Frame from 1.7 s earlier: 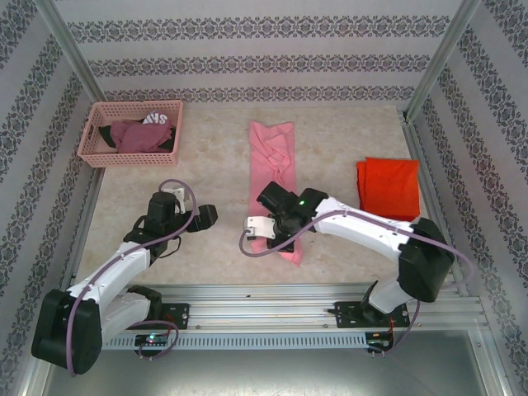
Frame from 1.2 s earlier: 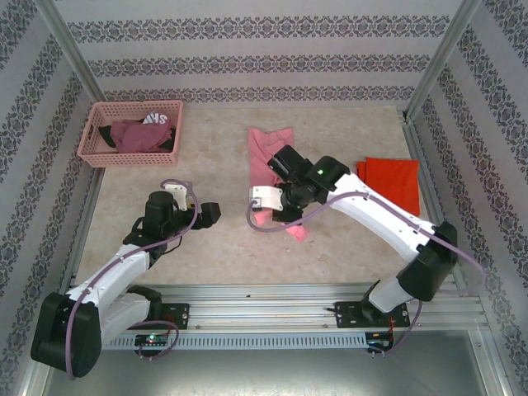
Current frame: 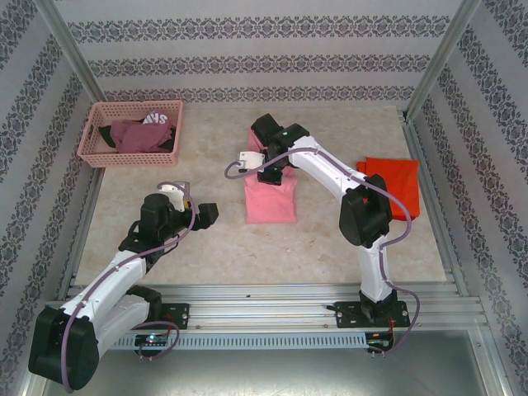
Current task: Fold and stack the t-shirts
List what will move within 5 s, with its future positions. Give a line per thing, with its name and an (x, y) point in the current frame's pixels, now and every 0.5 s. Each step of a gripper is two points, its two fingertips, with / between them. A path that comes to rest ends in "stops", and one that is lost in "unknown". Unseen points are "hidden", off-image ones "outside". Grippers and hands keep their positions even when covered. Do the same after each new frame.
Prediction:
robot's right gripper: (261, 176)/(261, 176) (262, 177)/(262, 177) (265, 173)/(265, 172) (268, 167)/(268, 167) (264, 173)/(264, 173) (264, 176)/(266, 170) (263, 170)/(274, 150) (268, 219)/(272, 198) (270, 228)/(271, 213) (269, 222)/(270, 212) (276, 218)/(276, 218)

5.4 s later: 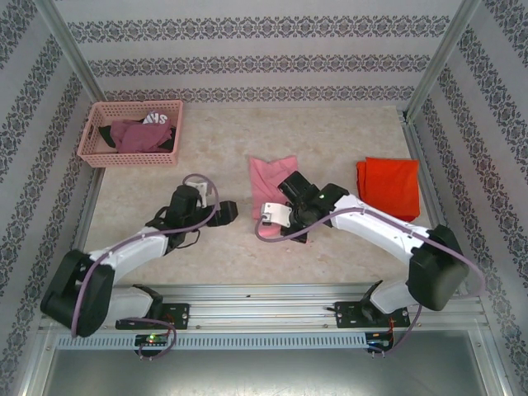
pink t-shirt: (276, 198) (278, 207) (278, 206) (278, 202) (276, 198) (275, 196) (274, 195) (276, 198) (277, 199) (281, 208) (282, 208)
robot's left gripper: (216, 207)/(239, 205) (250, 202)/(258, 197) (260, 208)/(262, 207) (261, 208)/(261, 208) (259, 208)/(259, 208) (259, 209)/(259, 209) (250, 209)/(253, 205) (240, 192)/(246, 187) (250, 181)/(253, 178) (263, 186)/(263, 186) (263, 191)/(263, 191)
robot's right gripper: (281, 229)/(281, 229) (287, 237)/(287, 237) (284, 233)/(284, 233) (283, 209)/(283, 209) (274, 177)/(274, 177) (268, 163)/(268, 163) (272, 176)/(272, 176) (276, 185)/(276, 185) (275, 187)/(275, 187) (276, 191)/(276, 191) (279, 181)/(279, 181)

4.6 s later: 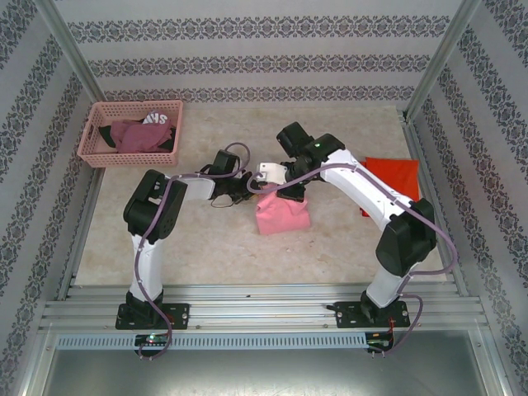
pink t-shirt: (282, 210) (282, 208) (282, 206) (281, 204) (280, 202) (280, 200) (280, 200) (279, 200) (283, 199) (292, 197) (302, 194)
robot's left gripper: (264, 190)/(264, 190) (263, 191)/(263, 191) (262, 191)/(262, 191) (262, 191)/(262, 191) (251, 192)/(253, 190) (229, 196)/(236, 189) (259, 175)/(268, 171) (259, 191)/(266, 188) (260, 191)/(267, 188) (260, 191)/(268, 188) (243, 179)/(266, 174)
robot's right gripper: (278, 191)/(278, 191) (278, 179)/(278, 179) (275, 175)/(275, 175) (276, 176)/(276, 176) (273, 178)/(273, 176) (268, 182)/(274, 166) (282, 159)/(299, 150) (291, 180)/(306, 185) (278, 190)/(289, 196) (276, 196)/(276, 197) (295, 190)/(296, 190)

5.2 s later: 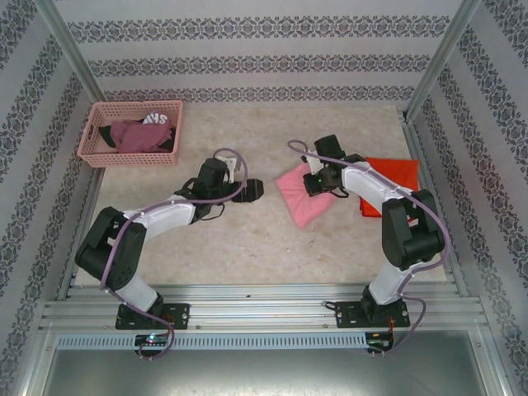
pink t-shirt: (306, 193) (333, 186) (359, 178) (381, 173) (384, 177) stops
robot's left gripper: (242, 184)/(264, 184) (245, 187)/(265, 197) (253, 187)/(270, 201) (253, 190)/(269, 204) (252, 190)/(269, 204) (251, 190)/(268, 204) (248, 190)/(266, 204) (246, 187)/(265, 201) (231, 180)/(252, 194) (157, 187)/(188, 187) (158, 183)/(187, 182)
robot's right gripper: (309, 184)/(310, 183) (354, 166)/(355, 166) (382, 154)/(383, 153) (384, 163)/(385, 163) (387, 167)/(390, 167) (384, 154)/(411, 154) (369, 173)/(390, 182) (372, 163)/(394, 174) (368, 167)/(392, 176) (348, 188)/(376, 191) (347, 182)/(375, 184)

